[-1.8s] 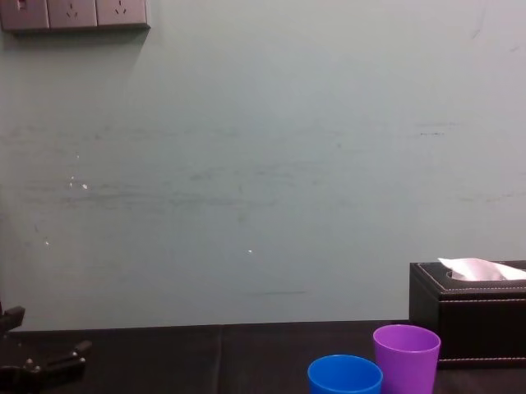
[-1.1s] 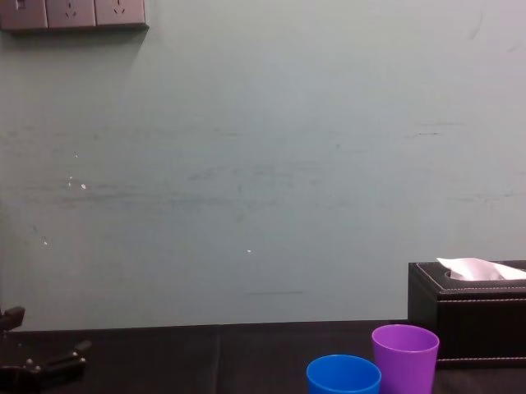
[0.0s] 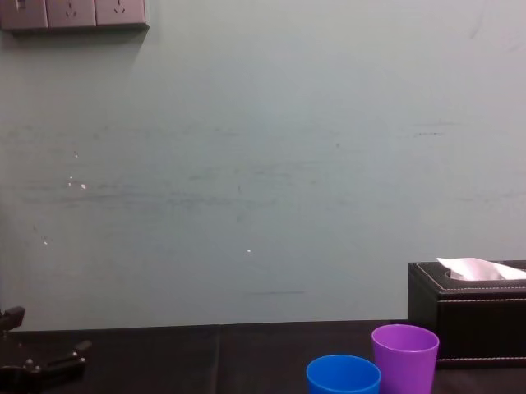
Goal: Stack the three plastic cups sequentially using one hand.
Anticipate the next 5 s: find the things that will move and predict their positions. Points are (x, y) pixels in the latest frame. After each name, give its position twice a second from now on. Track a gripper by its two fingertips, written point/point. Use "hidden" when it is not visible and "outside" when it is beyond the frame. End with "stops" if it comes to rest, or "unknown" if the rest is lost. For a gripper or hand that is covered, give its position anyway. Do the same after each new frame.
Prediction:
yellow-green plastic cup: hidden hidden hidden hidden (424, 392) (459, 314) (452, 284) (440, 287) (427, 290) (418, 295) (414, 298)
right gripper: outside outside outside outside (394, 392)/(442, 380) (435, 306)/(472, 281) (427, 275)/(463, 255) (415, 277)/(449, 258) (403, 279)/(436, 261) (393, 284)/(425, 266) (389, 287)/(421, 269)

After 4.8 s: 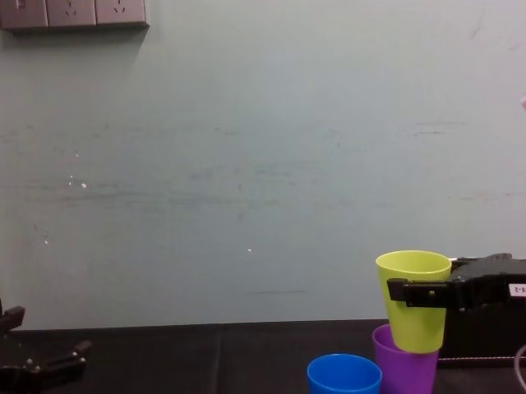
yellow-green plastic cup: (415, 300) (413, 295) (411, 305) (409, 322) (407, 350) (407, 361) stops
right gripper: (390, 289)/(422, 271) (388, 283)/(420, 266) (386, 292)/(417, 275) (384, 298)/(419, 279) (381, 300)/(426, 275) (387, 302)/(435, 276) (399, 336)/(444, 303) (393, 373)/(438, 352) (375, 392)/(422, 392) (358, 392)/(404, 392) (335, 392)/(384, 385)

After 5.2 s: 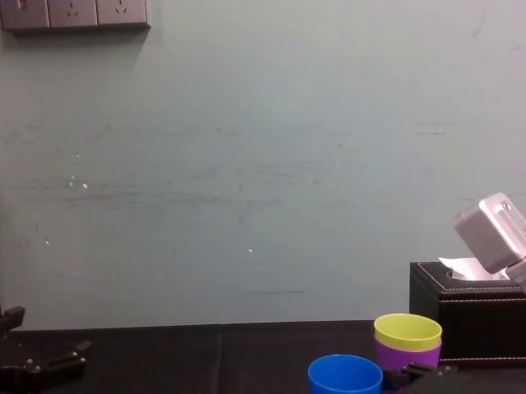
blue plastic cup: (344, 392) (344, 392) (344, 392) (344, 392) (346, 392) (346, 392) (354, 360) (367, 331) (388, 308) (409, 285) (417, 280)
right gripper: (330, 392)/(379, 379) (325, 392)/(372, 370) (313, 392)/(358, 373) (308, 392)/(354, 374) (316, 392)/(350, 381) (316, 392)/(350, 381) (324, 360)/(360, 339) (336, 329)/(375, 306) (358, 305)/(397, 284) (379, 281)/(419, 263) (387, 275)/(426, 257)

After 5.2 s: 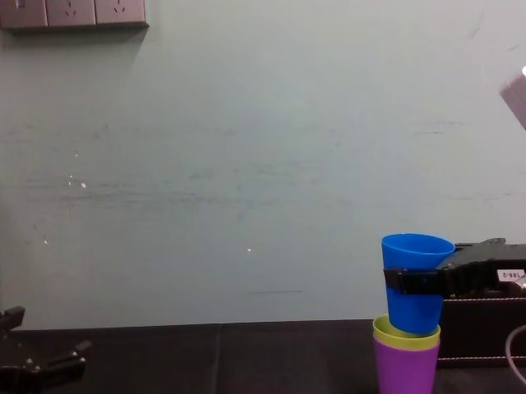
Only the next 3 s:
blue plastic cup: (416, 282) (414, 287) (409, 300) (409, 300) (407, 350) stops
right gripper: (386, 277)/(425, 259) (385, 282)/(423, 264) (381, 296)/(418, 277) (381, 295)/(418, 277) (376, 298)/(428, 270) (387, 284)/(438, 258) (438, 283)/(491, 254)

